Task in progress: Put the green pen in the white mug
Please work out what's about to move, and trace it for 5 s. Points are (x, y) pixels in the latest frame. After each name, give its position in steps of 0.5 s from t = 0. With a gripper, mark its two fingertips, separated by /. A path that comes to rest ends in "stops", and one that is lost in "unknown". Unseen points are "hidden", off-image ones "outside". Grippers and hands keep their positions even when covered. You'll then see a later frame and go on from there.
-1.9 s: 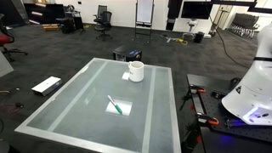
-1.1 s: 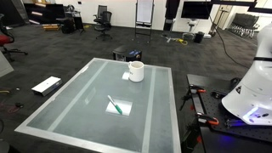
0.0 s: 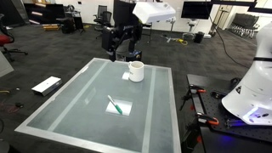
gripper: (129, 52)/(112, 59) (121, 69)/(103, 78) (119, 78)/(102, 87) (118, 83)/(101, 91) (120, 83)/(104, 92) (119, 90)/(103, 99) (120, 95)/(105, 104) (122, 98)/(108, 106) (124, 100)/(110, 107) (120, 103)/(116, 105) (118, 103)/(116, 105)

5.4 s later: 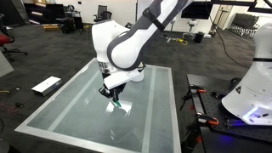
green and white pen: (114, 99) (116, 82) (119, 70) (122, 62) (123, 61) (123, 57) (125, 53) (128, 51) (130, 52) hidden hidden
gripper: (116, 99)/(114, 100) (117, 83)/(115, 84) (123, 65)/(121, 67) (124, 63)/(122, 64) (124, 64)/(122, 65) (125, 59)/(123, 60) (127, 53)/(125, 53) (131, 52)/(129, 52) (131, 54)/(129, 54) (131, 55)/(129, 55) (134, 56)/(132, 55)

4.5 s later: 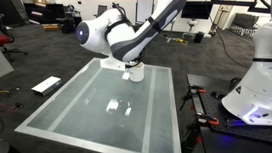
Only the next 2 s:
gripper: (130, 55)/(129, 55) (134, 56)/(132, 55) (138, 57)/(136, 57) (141, 60)/(134, 59) (142, 57)/(130, 55)

